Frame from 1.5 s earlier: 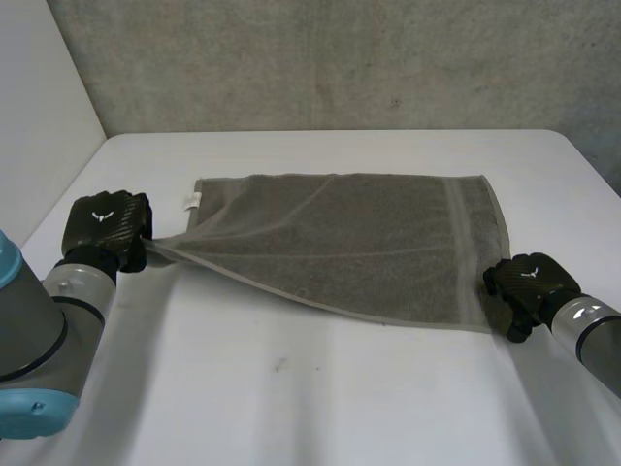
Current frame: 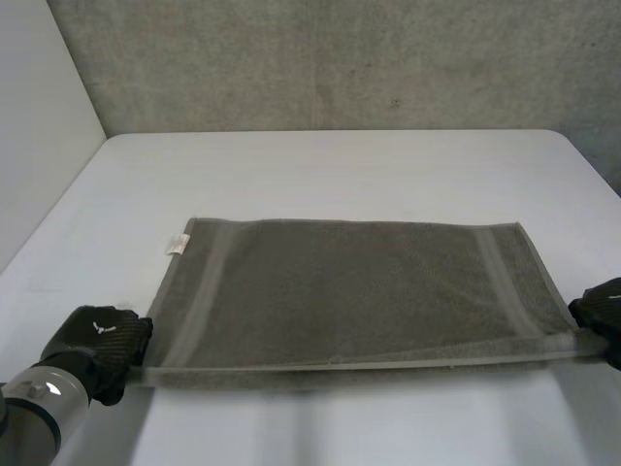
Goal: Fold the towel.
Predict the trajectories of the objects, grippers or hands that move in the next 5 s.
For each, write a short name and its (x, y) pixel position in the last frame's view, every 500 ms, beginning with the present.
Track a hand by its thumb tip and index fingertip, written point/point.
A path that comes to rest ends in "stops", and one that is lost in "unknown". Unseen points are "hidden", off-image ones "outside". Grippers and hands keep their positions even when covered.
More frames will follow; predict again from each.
gray towel: (357, 299) (361, 286) (364, 273) (366, 262) (365, 262) (363, 261) (386, 276) (368, 276) (347, 275) (329, 275) (318, 277)
left robot hand: (133, 377)/(146, 344) (158, 322)/(175, 276) (182, 266)/(203, 208) (198, 230)/(222, 160) (182, 269)/(200, 188) (165, 309)/(179, 216) (163, 314)/(178, 220) (165, 314)/(179, 221) (183, 309)/(197, 217) (206, 303)/(220, 213) (213, 284)/(224, 191)
right robot hand: (611, 356)/(577, 320) (588, 296)/(563, 247) (566, 236)/(549, 173) (549, 197)/(539, 128) (558, 242)/(545, 192) (567, 287)/(552, 257) (481, 220)/(446, 167) (328, 270)/(304, 229) (291, 302)/(267, 261) (288, 321)/(260, 276) (308, 309)/(280, 255)

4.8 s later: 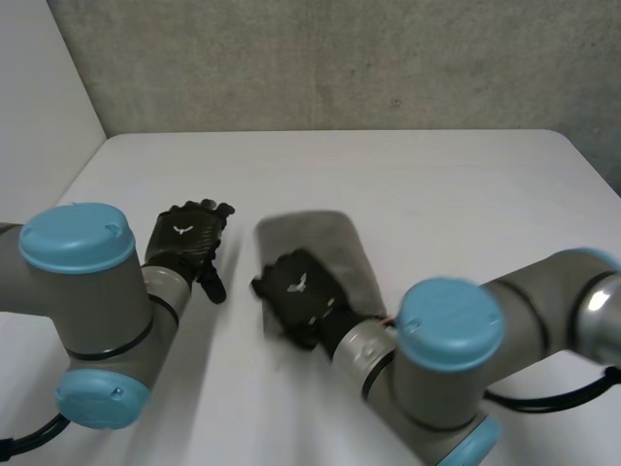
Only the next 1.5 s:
gray towel: (318, 275) (317, 279) (316, 284) (315, 288)
left robot hand: (220, 299)/(233, 210) (202, 261)/(211, 164) (184, 223)/(189, 118) (166, 185)/(167, 72)
right robot hand: (286, 332)/(255, 285) (341, 275)/(317, 209) (395, 218)/(379, 132) (449, 161)/(441, 55)

